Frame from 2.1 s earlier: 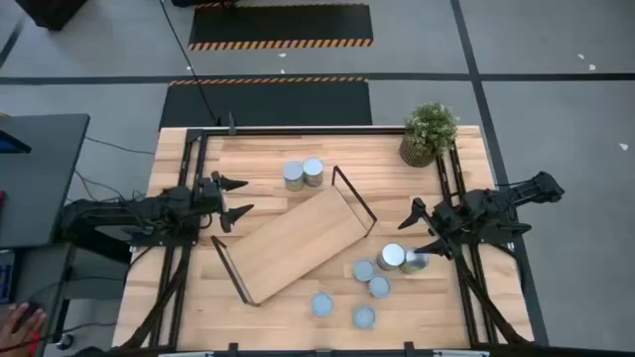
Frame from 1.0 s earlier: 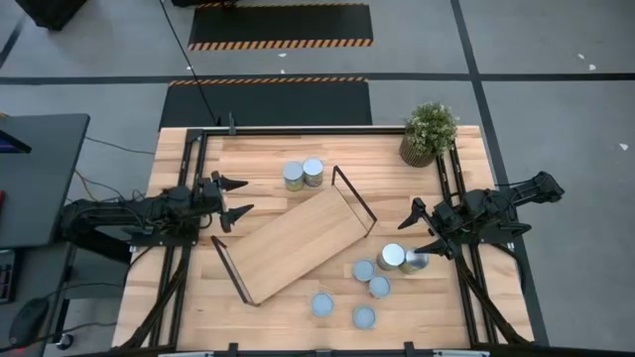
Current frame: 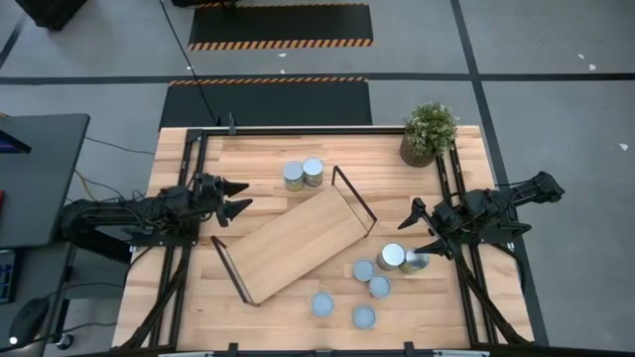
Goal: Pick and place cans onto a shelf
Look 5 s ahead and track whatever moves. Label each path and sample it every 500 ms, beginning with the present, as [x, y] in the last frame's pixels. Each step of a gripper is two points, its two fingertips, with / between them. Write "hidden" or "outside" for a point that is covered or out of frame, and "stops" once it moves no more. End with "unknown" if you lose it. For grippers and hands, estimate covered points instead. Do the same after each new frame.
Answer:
tall can with green label: [294, 177] [294, 177] [294, 177] [294, 177] [294, 177] [294, 177] [294, 177] [294, 177] [294, 177] [294, 176] [306, 191]
robot's left gripper: [249, 186]/[252, 200] [249, 185]/[253, 203] [252, 189]/[255, 211] [261, 180]/[266, 201] [271, 174]/[278, 194] [275, 172]/[283, 191] [279, 172]/[286, 190] [286, 171]/[293, 190] [292, 167]/[299, 186] [292, 164]/[298, 180] [307, 180]/[310, 199]

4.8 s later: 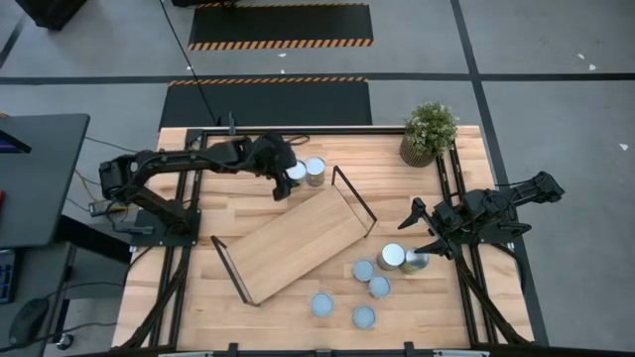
tall can with green label: [296, 176] [321, 215] [337, 223] stops
robot's left gripper: [295, 167]/[299, 186] [323, 205]/[326, 225] [338, 214]/[344, 234] [339, 214]/[345, 238] [339, 207]/[343, 233] [318, 181]/[326, 206] [296, 166]/[305, 188] [298, 164]/[306, 184] [303, 165]/[310, 184] [313, 161]/[320, 181] [314, 162]/[320, 177]

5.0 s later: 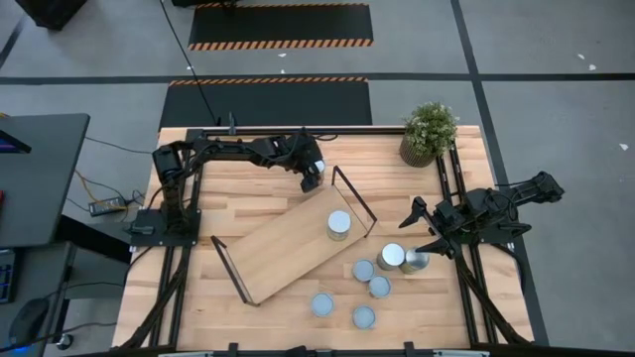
tall can with pale label: [315, 172] [306, 172] [316, 192] [324, 202] stops
robot's left gripper: [314, 162]/[320, 177] [306, 161]/[311, 179] [316, 180]/[322, 199] [323, 189]/[329, 207] [329, 191]/[334, 209] [329, 191]/[334, 213] [326, 184]/[331, 209] [323, 193]/[326, 219] [327, 210]/[330, 238] [336, 213]/[338, 239] [335, 209]/[337, 234]

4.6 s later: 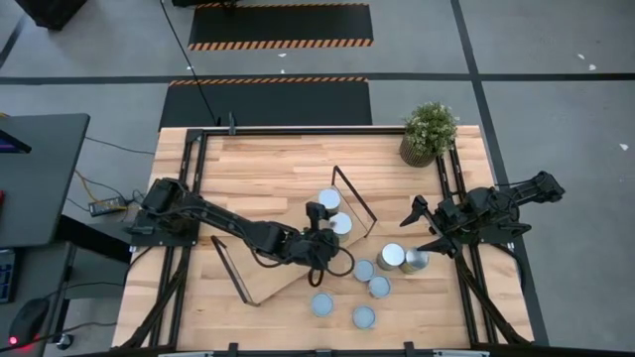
robot's left gripper: [336, 212]/[338, 237] [335, 209]/[337, 233] [335, 215]/[338, 242] [318, 228]/[322, 256] [330, 237]/[332, 266] [343, 233]/[345, 263] [329, 215]/[334, 244] [316, 199]/[323, 223] stops
robot's right gripper: [417, 249]/[400, 225] [417, 249]/[400, 225] [417, 249]/[400, 225] [418, 248]/[400, 225] [418, 245]/[401, 221] [425, 234]/[407, 211] [414, 227]/[401, 205] [403, 240]/[393, 216] [399, 257]/[397, 231] [388, 271]/[383, 243] [405, 259]/[404, 230]

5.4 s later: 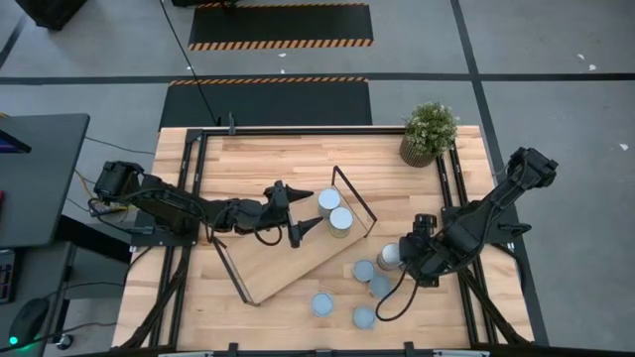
tall can with yellow-green label: hidden hidden hidden hidden hidden [402, 257] [370, 252] [332, 231] hidden hidden hidden
tall silver can: [391, 257] [391, 257] [391, 257] [391, 257] [387, 256] [375, 253] hidden [375, 253] stops
robot's left gripper: [313, 193]/[323, 217] [313, 194]/[322, 218] [313, 195]/[322, 218] [313, 195]/[322, 218] [313, 195]/[322, 218] [308, 202]/[315, 226] [303, 198]/[310, 223] [292, 192]/[301, 217] [288, 193]/[297, 219] [288, 203]/[295, 231] [288, 204]/[294, 231]
robot's right gripper: [413, 268]/[412, 240] [411, 271]/[409, 243] [413, 272]/[411, 245] [418, 273]/[414, 252] [422, 269]/[419, 245] [409, 267]/[407, 241] [387, 270]/[381, 244] [340, 246]/[332, 223] [326, 243]/[316, 221] [326, 248]/[316, 228] [326, 249]/[315, 225]

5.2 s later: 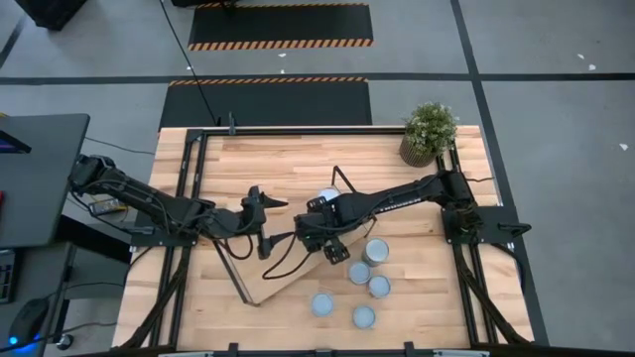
tall can with yellow-green label: hidden hidden [315, 234] [315, 234] [315, 234] [315, 234] [315, 234] [315, 234] [315, 234] [312, 226] [310, 215]
robot's left gripper: [288, 204]/[294, 231] [288, 204]/[294, 231] [286, 204]/[293, 232] [289, 204]/[296, 231] [288, 193]/[298, 220] [300, 200]/[307, 228] [315, 215]/[320, 244] [317, 222]/[319, 250] [320, 222]/[321, 249] [317, 211]/[317, 234] [314, 204]/[315, 227]
robot's right gripper: [325, 249]/[315, 224] [318, 244]/[311, 217] [333, 247]/[328, 217] [369, 263]/[367, 232] [384, 264]/[381, 234] [376, 245]/[376, 216] [375, 232]/[378, 204] [370, 228]/[377, 201] stops

